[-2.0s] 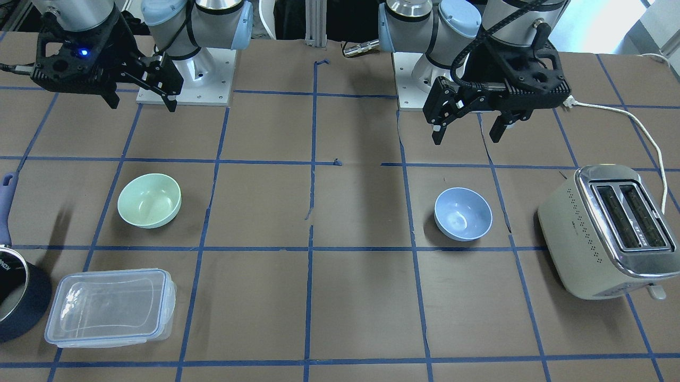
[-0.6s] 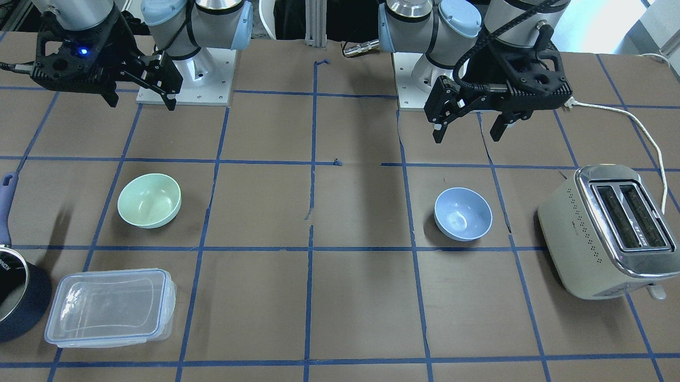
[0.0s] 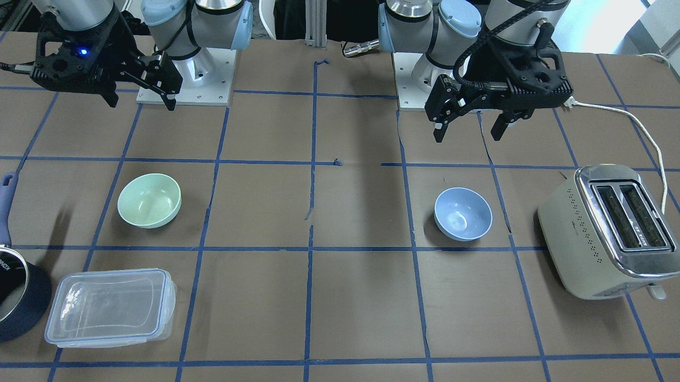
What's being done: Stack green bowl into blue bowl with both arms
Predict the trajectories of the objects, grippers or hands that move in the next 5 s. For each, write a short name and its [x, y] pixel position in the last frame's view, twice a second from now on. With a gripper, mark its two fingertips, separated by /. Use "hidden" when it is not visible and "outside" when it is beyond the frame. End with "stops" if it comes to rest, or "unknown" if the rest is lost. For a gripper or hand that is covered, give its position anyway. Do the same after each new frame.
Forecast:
blue bowl: [463, 214] [463, 214] [463, 214] [463, 214] [463, 214] [463, 214] [456, 212] [408, 217] [361, 222] [322, 211] [309, 208]
robot's left gripper: [494, 134]/[441, 137] [495, 135]/[442, 138] [532, 170]/[486, 169] [514, 211]/[475, 208] [509, 213]/[473, 212] [492, 212]/[476, 211] [481, 215]/[479, 215] [460, 226]/[458, 226] [385, 217]/[383, 218] [342, 203]/[340, 203] [333, 202]/[331, 202]
robot's right gripper: [171, 107]/[118, 104] [171, 107]/[118, 104] [170, 110]/[118, 107] [134, 126]/[82, 123] [80, 156]/[32, 152] [106, 197]/[64, 194] [128, 203]/[89, 202] [144, 200]/[108, 200] [149, 198]/[118, 197] [151, 196]/[129, 195] [142, 196]/[138, 196]

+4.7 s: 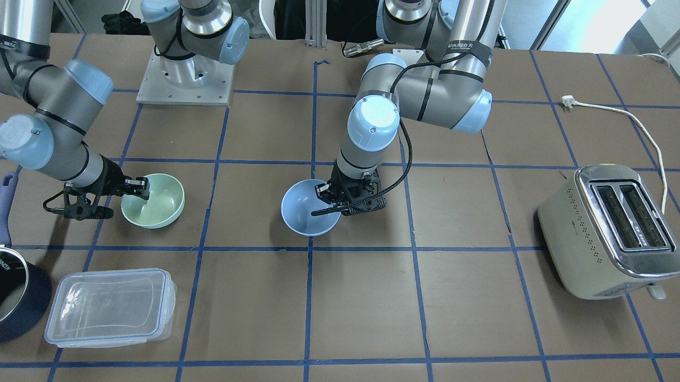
green bowl: [153, 201] [151, 198] [148, 196] [156, 195] [210, 200] [272, 202] [298, 197] [304, 199] [306, 205] stops
robot's left gripper: [339, 202]/[337, 203] [331, 202]/[329, 202] [340, 203]/[325, 205] [384, 201]/[343, 205] [470, 165]/[419, 165] [501, 151]/[447, 148] [503, 154]/[448, 153] [499, 153]/[445, 152] stops
robot's right gripper: [149, 196]/[133, 196] [139, 196]/[136, 196] [123, 194]/[120, 194] [133, 195]/[131, 195] [187, 197]/[184, 196] [250, 198]/[247, 198] [278, 191]/[275, 191] [283, 191]/[279, 190] [292, 196]/[266, 192] [263, 215]/[223, 208] [213, 189]/[166, 181]

